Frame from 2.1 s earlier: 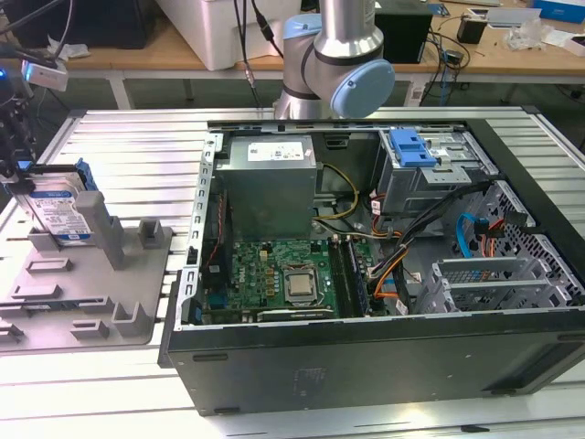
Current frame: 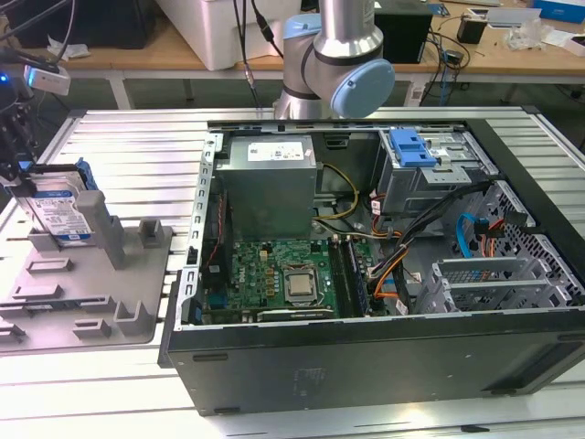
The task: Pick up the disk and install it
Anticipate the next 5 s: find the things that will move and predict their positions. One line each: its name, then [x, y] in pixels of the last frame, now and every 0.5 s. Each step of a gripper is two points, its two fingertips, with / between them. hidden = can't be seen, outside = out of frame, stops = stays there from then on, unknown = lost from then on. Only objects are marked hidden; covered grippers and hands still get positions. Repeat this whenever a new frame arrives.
hard disk in blue caddy: [64, 206] [64, 206] [64, 206] [63, 205] [62, 203] [61, 201] [60, 198] [58, 195] [54, 189] [51, 184] [48, 180]
gripper: [36, 188]/[29, 200] [36, 188]/[29, 200] [36, 188]/[29, 201] [36, 188]/[29, 201] [36, 187]/[28, 199] [33, 184]/[25, 196] [32, 181]/[23, 193] [29, 177]/[20, 189] [25, 171]/[16, 183] [21, 165]/[12, 177] [18, 160]/[9, 173]

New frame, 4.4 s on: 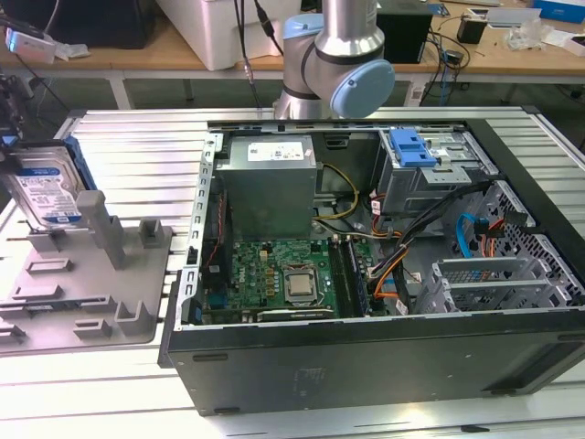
hard disk in blue caddy: [51, 185] [49, 181] [46, 177] [42, 171] [40, 166] [36, 160] [31, 153] [28, 144] [25, 136] [22, 127] [18, 119]
gripper: [22, 166]/[13, 179] [19, 161]/[10, 174] [15, 157]/[6, 169] [11, 150]/[2, 162] [7, 144]/outside [4, 139]/outside outside outside outside outside outside

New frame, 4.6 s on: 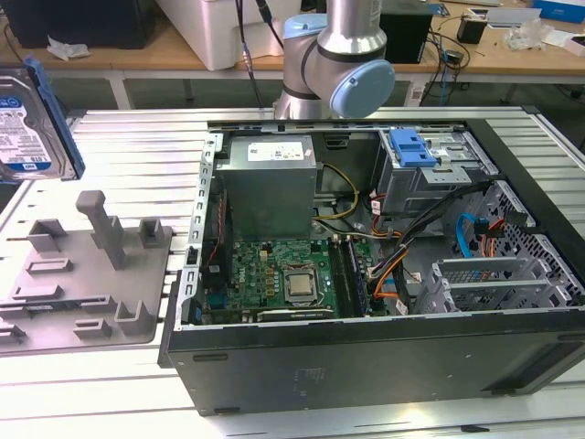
hard disk in blue caddy: [21, 125] [17, 118] [14, 111] [11, 103] [10, 98] [10, 98] [10, 96] [10, 93] [15, 93] [21, 92] [27, 92]

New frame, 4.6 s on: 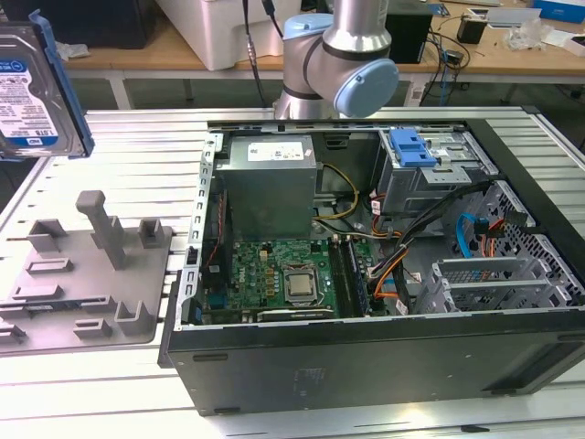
hard disk in blue caddy: [22, 92] [28, 92] [34, 92] [40, 91] [48, 91] [56, 93] [65, 95] [77, 98] [95, 102] [113, 107] [131, 111]
gripper: outside outside outside outside [5, 59]/outside [14, 59]/[1, 70] [24, 62]/[11, 73] [35, 64]/[23, 76] [55, 69]/[44, 81] [75, 73]/[65, 86] [94, 77]/[84, 90]

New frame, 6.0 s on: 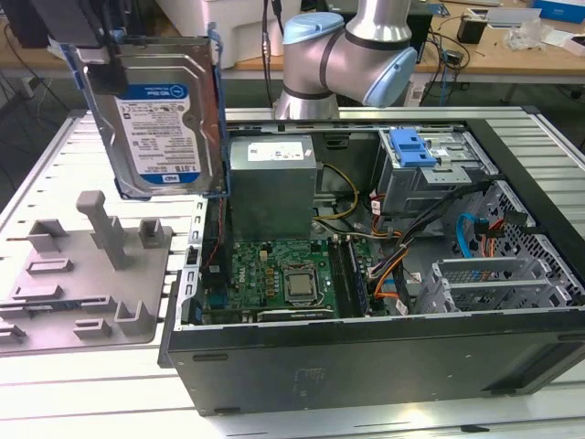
hard disk in blue caddy: [159, 119] [190, 124] [221, 128] [252, 133] [284, 138] [313, 143] [342, 147] [357, 149] [368, 150] [378, 151] [389, 152]
gripper: [126, 84]/[118, 98] [151, 88]/[145, 102] [177, 91]/[173, 106] [215, 95]/[213, 111] [251, 100]/[251, 116] [289, 104]/[293, 121] [318, 108]/[323, 125] [352, 112]/[361, 129] [355, 112]/[364, 129] stops

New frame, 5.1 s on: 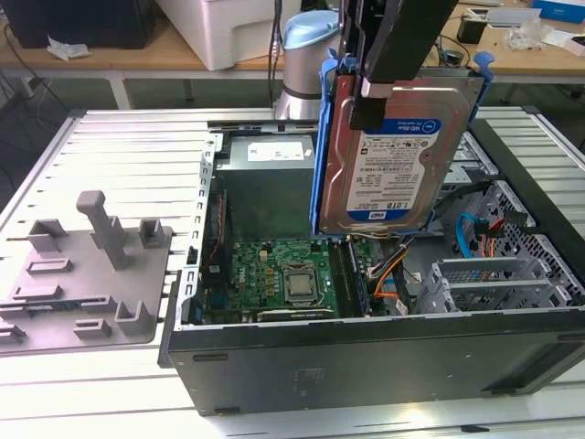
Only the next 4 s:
hard disk in blue caddy: [391, 153] [393, 153] [396, 153] [403, 155] [418, 157] [441, 161] [464, 164] [489, 165] [514, 167]
gripper: [358, 112]/[367, 129] [359, 111]/[368, 129] [361, 112]/[370, 131] [370, 114]/[379, 134] [385, 115]/[395, 135] [403, 118]/[415, 138] [432, 120]/[446, 141] [459, 122]/[475, 143] [490, 123]/[508, 144]

